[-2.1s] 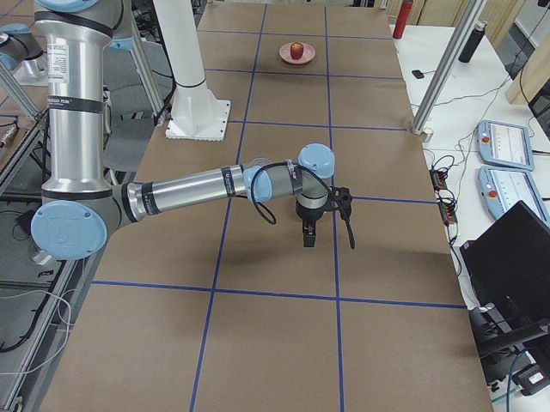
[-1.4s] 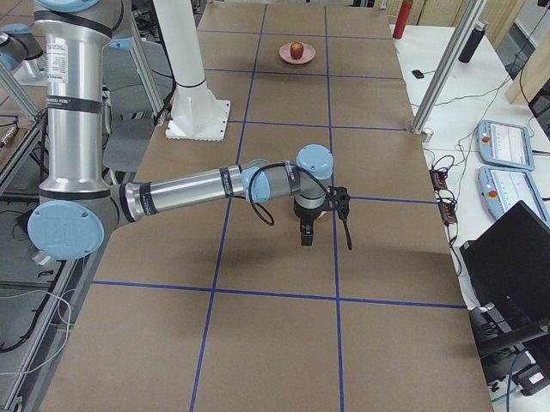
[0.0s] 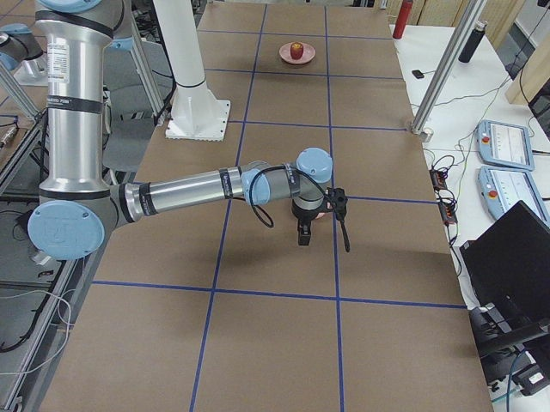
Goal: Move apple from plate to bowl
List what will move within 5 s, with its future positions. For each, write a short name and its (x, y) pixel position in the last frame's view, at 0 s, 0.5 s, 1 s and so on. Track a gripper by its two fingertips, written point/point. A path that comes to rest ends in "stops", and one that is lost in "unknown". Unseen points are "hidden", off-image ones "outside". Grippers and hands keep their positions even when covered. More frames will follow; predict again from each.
pink bowl: (313, 208) (313, 208) (313, 208) (313, 208) (313, 208) (313, 208) (313, 208) (313, 208) (313, 208) (315, 204) (322, 173)
robot's right gripper: (301, 215)/(302, 240) (301, 213)/(303, 239) (296, 208)/(297, 234) (299, 204)/(302, 229) (306, 199)/(307, 224) (305, 197)/(307, 222) (309, 204)/(312, 227) (312, 204)/(313, 225) (311, 206)/(313, 225) (311, 213)/(311, 216) (315, 194)/(315, 195)

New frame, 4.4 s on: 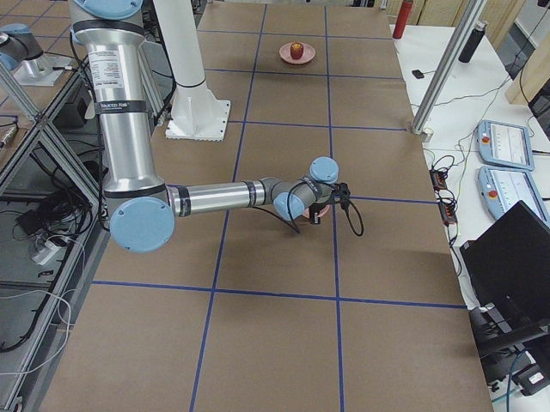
pink bowl: (314, 208) (321, 177) (329, 147) (334, 128) (336, 120) stops
robot's left gripper: outside/(308, 1) outside/(308, 1) outside/(308, 0) outside outside outside (306, 5)/(306, 12) (303, 24)/(303, 32) (299, 34)/(298, 43) stops
robot's right gripper: (311, 212)/(312, 218) (314, 197)/(314, 198) (323, 158)/(323, 158) (333, 125)/(333, 126) (333, 124)/(333, 125) (331, 124)/(330, 128) (337, 116)/(333, 133) (322, 152)/(320, 173) (311, 183)/(313, 205) (306, 194)/(310, 217) (300, 202)/(304, 226)

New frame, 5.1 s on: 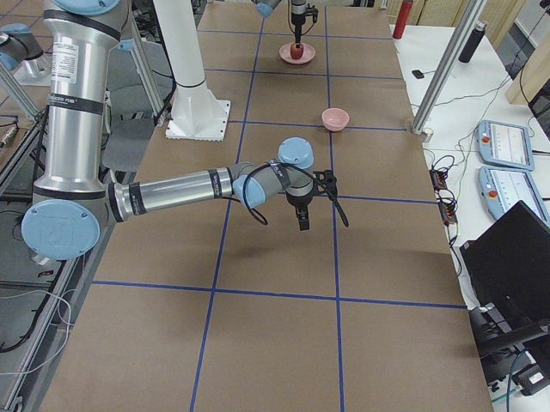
red apple: (297, 51) (297, 51) (297, 49) (297, 46) (297, 43) (302, 50) (311, 64) (320, 80) (338, 103) (338, 107) (336, 111)
robot's left gripper: (298, 37)/(297, 46) (299, 41)/(298, 50) (298, 45)/(298, 53) (296, 48)/(295, 56) (294, 45)/(293, 52) (300, 40)/(301, 46) (307, 61)/(309, 69) (329, 89)/(331, 98) (336, 99)/(338, 108) (336, 104)/(337, 112) (334, 106)/(336, 115)

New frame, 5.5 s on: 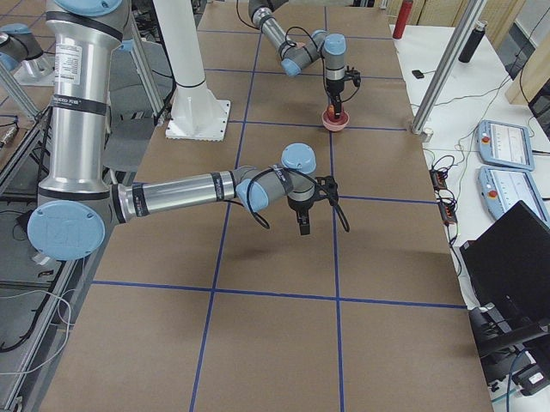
robot's left gripper: (333, 108)/(335, 117) (333, 107)/(336, 118) (331, 101)/(334, 111) (320, 64)/(318, 74) (322, 21)/(316, 30) (315, 4)/(309, 11) (315, 5)/(311, 11) outside/(315, 7) outside/(314, 5) stops
robot's right gripper: (300, 207)/(304, 231) (300, 208)/(304, 231) (300, 208)/(304, 231) (300, 208)/(304, 232) (300, 208)/(304, 232) (298, 209)/(302, 233) (295, 209)/(299, 234) (293, 210)/(296, 235) (290, 215)/(293, 240) stops

